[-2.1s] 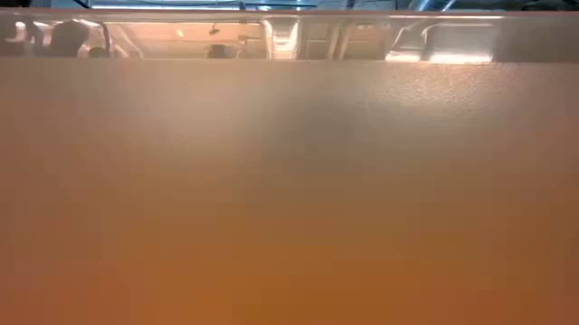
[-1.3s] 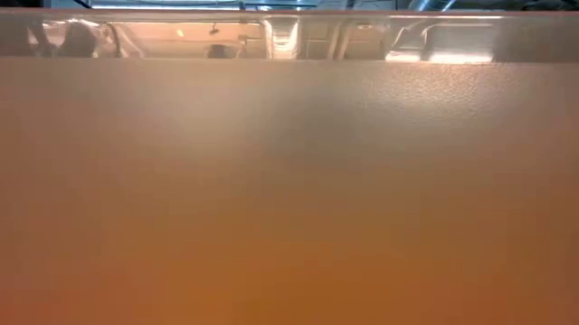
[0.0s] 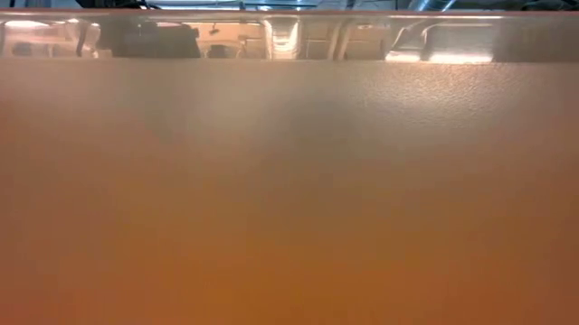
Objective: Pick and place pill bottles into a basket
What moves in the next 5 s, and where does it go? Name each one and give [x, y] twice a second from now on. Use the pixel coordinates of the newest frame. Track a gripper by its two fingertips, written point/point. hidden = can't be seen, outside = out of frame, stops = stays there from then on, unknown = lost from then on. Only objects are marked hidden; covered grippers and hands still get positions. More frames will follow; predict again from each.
amber pill bottle: hidden hidden hidden hidden hidden [217, 59] [240, 46] [299, 29] [340, 57] [371, 49] [378, 125]
robot's left gripper: [157, 154]/[176, 158] [166, 175]/[183, 179] [167, 182]/[182, 191] [172, 185]/[181, 189] [190, 146]/[200, 146] [218, 67]/[221, 48] [245, 50]/[240, 17] [312, 49]/[305, 5] [345, 107]/[345, 80] [379, 49]/[384, 7] [380, 140]/[386, 128]

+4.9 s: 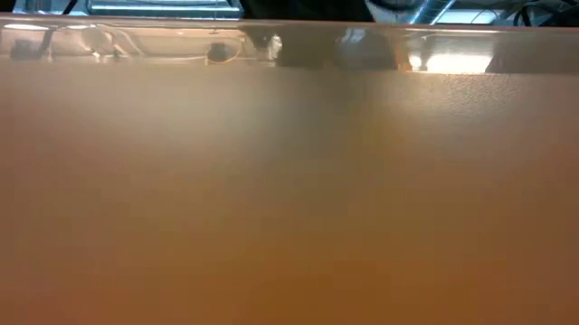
translucent orange plastic basket: [288, 178] [280, 178] [273, 178] [269, 177] stops
amber pill bottle: [378, 117] [380, 154] [381, 191] [382, 211] [384, 220] stops
robot's left gripper: [382, 117]/[389, 98] [378, 146]/[384, 142] [375, 149]/[379, 147] [367, 145]/[370, 147] [363, 21]/[367, 17] [249, 25]/[238, 34] [240, 24]/[214, 16] [172, 37]/outside [97, 111]/[59, 96] [55, 143]/[1, 126] [61, 159]/[5, 145]

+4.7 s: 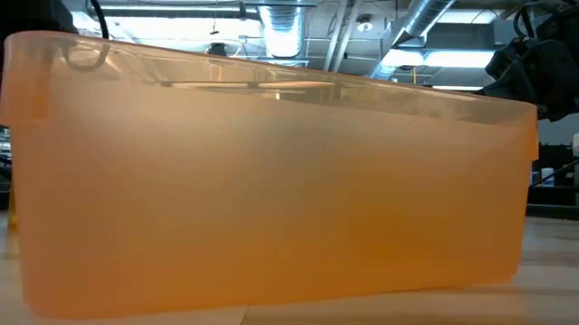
amber pill bottle: [30, 196] [31, 195] [32, 194] [75, 168] [182, 104] [289, 41] [367, 47] [394, 20] [394, 110] [400, 149] [403, 192]
robot's left gripper: [56, 150]/[2, 136] [72, 169]/[20, 160] [85, 182]/[38, 181] [103, 156]/[81, 152] outside [316, 45]/[304, 17] [389, 48]/[391, 15] [412, 12]/outside [414, 92]/[422, 68] [414, 105]/[423, 83] [396, 119]/[404, 106]

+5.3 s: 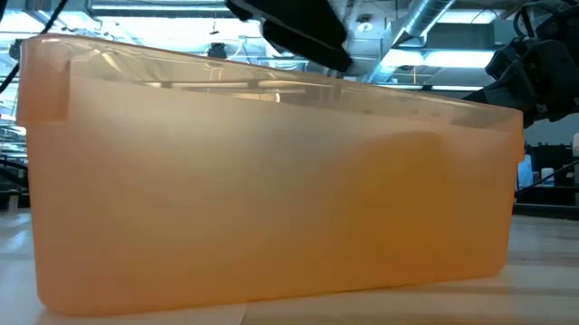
robot's left gripper: [350, 69]/[345, 52] [184, 77]/[145, 65] [33, 76]/outside outside outside outside outside outside outside outside [149, 35]/[131, 26]

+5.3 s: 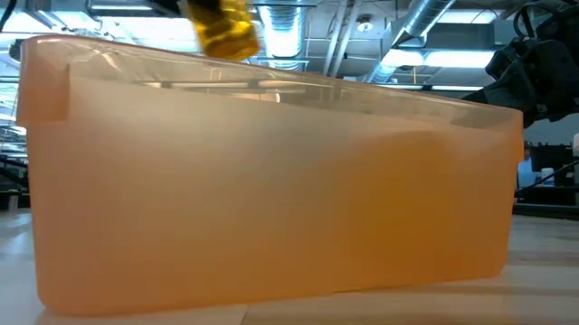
amber pill bottle: [402, 197] [402, 197] [387, 192] [375, 188] [371, 188] stops
amber pill bottle: [219, 16] [282, 75] [292, 117] [290, 151] [292, 178] [294, 200] stops
robot's left gripper: [232, 32]/[221, 17] [300, 105]/[292, 89] [295, 155]/[293, 149] [284, 165]/[281, 160] [305, 132]/[302, 125] outside outside outside outside outside [112, 21]/[69, 11]

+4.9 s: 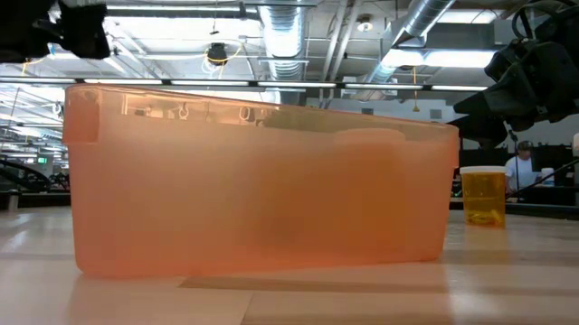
robot's left gripper: [104, 6]/outside [136, 58]/[105, 50] [153, 95]/[133, 89] stops
robot's right gripper: [449, 114]/[435, 130] [449, 114]/[435, 130] [449, 114]/[435, 130] [449, 114]/[435, 130] [435, 88]/[428, 107] [426, 96]/[429, 100] [418, 148]/[425, 147] [423, 171]/[432, 168] [415, 186]/[421, 179] [409, 175]/[413, 171] [371, 84]/[371, 90]

